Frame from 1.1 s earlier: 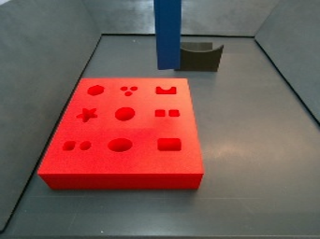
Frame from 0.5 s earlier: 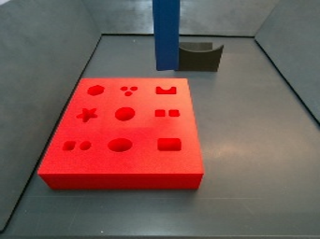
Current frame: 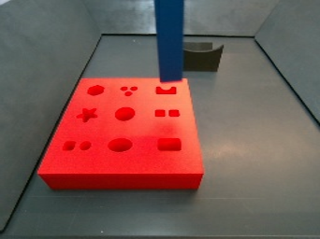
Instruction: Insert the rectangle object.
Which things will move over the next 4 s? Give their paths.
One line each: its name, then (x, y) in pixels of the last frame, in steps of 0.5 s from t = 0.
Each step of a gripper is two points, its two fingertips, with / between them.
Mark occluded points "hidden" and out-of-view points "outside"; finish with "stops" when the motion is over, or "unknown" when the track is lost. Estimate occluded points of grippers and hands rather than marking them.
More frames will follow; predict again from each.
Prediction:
blue rectangular peg: (170, 25) (189, 48) (194, 71) (177, 92) (168, 101) (169, 105) (172, 110) (178, 114) (183, 117)
red shape-sorting board: (127, 130) (127, 130) (127, 130) (127, 130) (127, 130) (127, 130) (128, 130) (133, 126) (138, 121)
robot gripper: outside outside (175, 38)/(219, 34) (158, 67)/(198, 65) (149, 77)/(188, 75) (151, 83)/(188, 81) (155, 88)/(191, 87) (164, 94)/(196, 94) (171, 99)/(201, 100)

